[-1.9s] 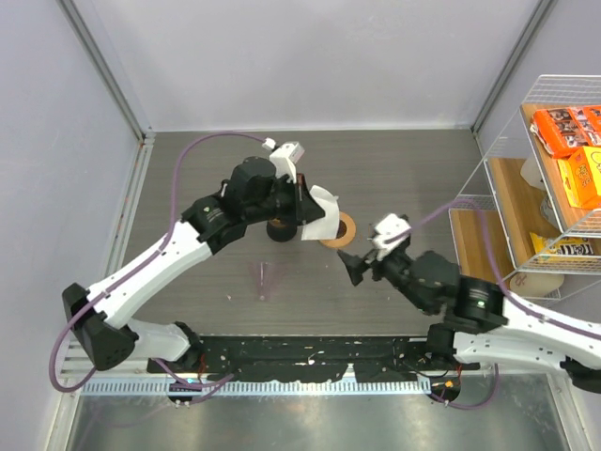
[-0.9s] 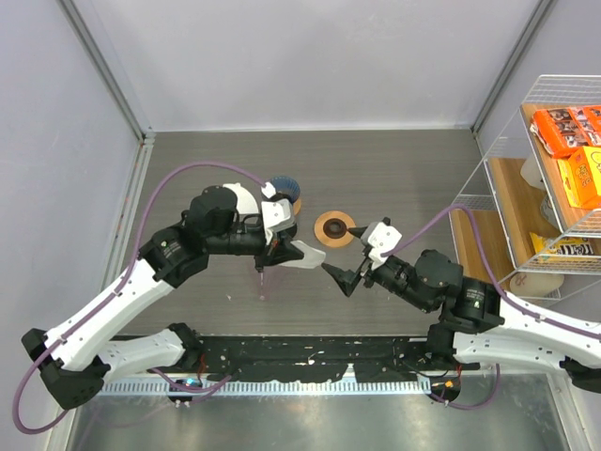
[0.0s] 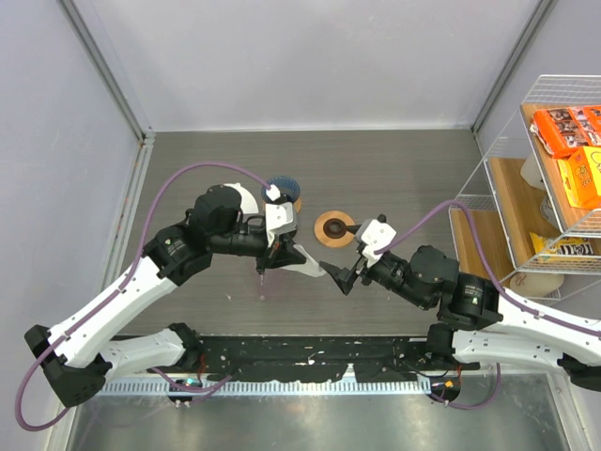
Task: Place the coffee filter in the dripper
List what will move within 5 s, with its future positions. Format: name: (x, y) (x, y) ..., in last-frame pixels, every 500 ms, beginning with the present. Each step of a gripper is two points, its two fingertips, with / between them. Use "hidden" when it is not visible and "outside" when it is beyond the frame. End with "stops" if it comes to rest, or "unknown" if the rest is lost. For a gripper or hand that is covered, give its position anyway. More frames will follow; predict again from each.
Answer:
white paper coffee filter: (302, 260) (302, 260) (304, 260) (304, 259) (304, 258) (302, 259) (302, 259) (302, 263) (303, 266) (304, 268) (304, 272)
robot's left gripper: (306, 259)/(306, 260) (306, 259)/(306, 260) (307, 259)/(307, 260) (307, 260)/(307, 260) (306, 259)/(306, 259) (306, 258)/(306, 259) (306, 258)/(306, 258) (307, 262)/(307, 262) (307, 264)/(307, 265) (306, 267)/(306, 268) (307, 274)/(307, 274)

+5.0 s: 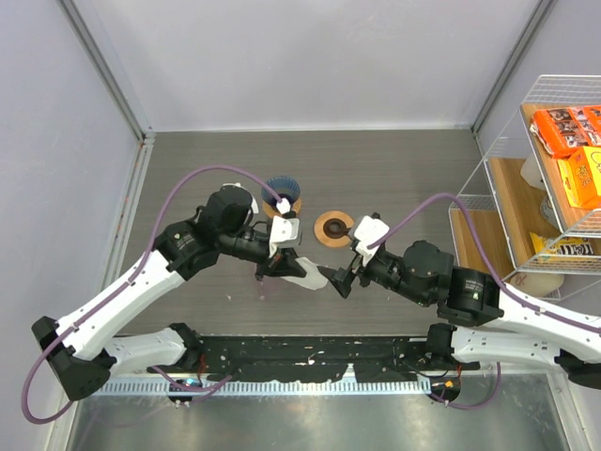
white paper coffee filter: (304, 272) (303, 278) (305, 280) (304, 287) (301, 291) (318, 246) (326, 236) (327, 231) (325, 239) stops
robot's left gripper: (307, 274)/(307, 274) (306, 278)/(306, 279) (304, 282)/(303, 283) (302, 285)/(302, 286) (300, 280)/(296, 294) (266, 217)/(289, 249) (294, 225)/(319, 251) (302, 227)/(332, 251) (288, 222)/(323, 239) (292, 221)/(326, 236) (315, 230)/(318, 231)
robot's right gripper: (319, 266)/(342, 231) (315, 277)/(330, 245) (310, 279)/(316, 260) (306, 289)/(307, 281) (304, 289)/(304, 288) (326, 246)/(327, 246) (330, 238)/(331, 238) stops

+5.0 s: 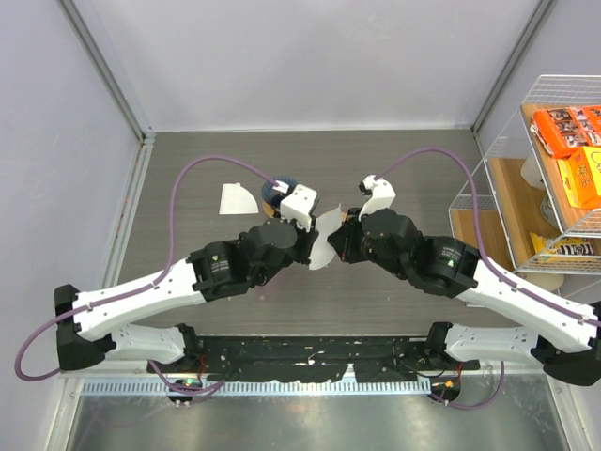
white paper coffee filter: (324, 238) (325, 235) (324, 236) (319, 229) (303, 205) (290, 185) (290, 186) (285, 187) stops
robot's left gripper: (315, 230)/(318, 231) (301, 219)/(303, 220) (300, 221)/(301, 221) (304, 215)/(305, 215) (286, 191)/(287, 191) (274, 179)/(275, 179) (275, 179)/(276, 179) (274, 187)/(275, 187) (263, 184)/(283, 186) (253, 171)/(281, 173) (276, 175)/(293, 177)
robot's right gripper: (331, 237)/(332, 237) (344, 241)/(345, 241) (343, 240)/(347, 240) (329, 230)/(354, 223) (363, 233)/(385, 219) (367, 234)/(395, 222) (374, 234)/(405, 224) (374, 232)/(406, 223) (374, 232)/(407, 223) stops

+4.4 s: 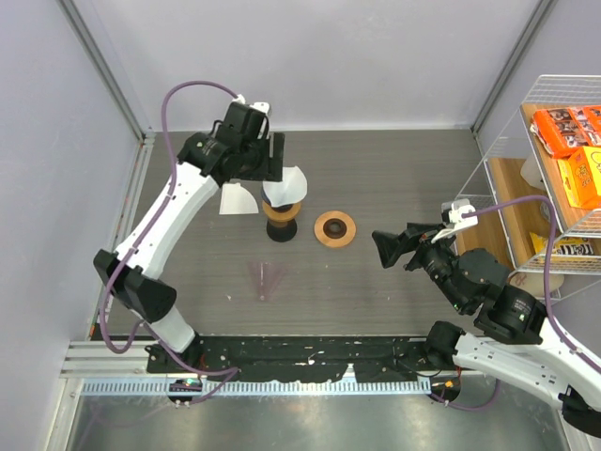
robot's left gripper: (253, 173)/(281, 175) (275, 173)/(294, 176) (279, 185)/(289, 187) (282, 190)/(290, 191) (282, 192)/(290, 193) (281, 198)/(288, 200) (281, 200)/(288, 202) (278, 196)/(290, 199) (274, 194)/(293, 198) (276, 191)/(290, 194) (256, 172)/(285, 175)
robot's right gripper: (374, 232)/(407, 223) (376, 234)/(409, 227) (378, 236)/(412, 230) (384, 240)/(418, 234) (387, 242)/(421, 238) (387, 244)/(421, 239) (389, 243)/(424, 239) stops

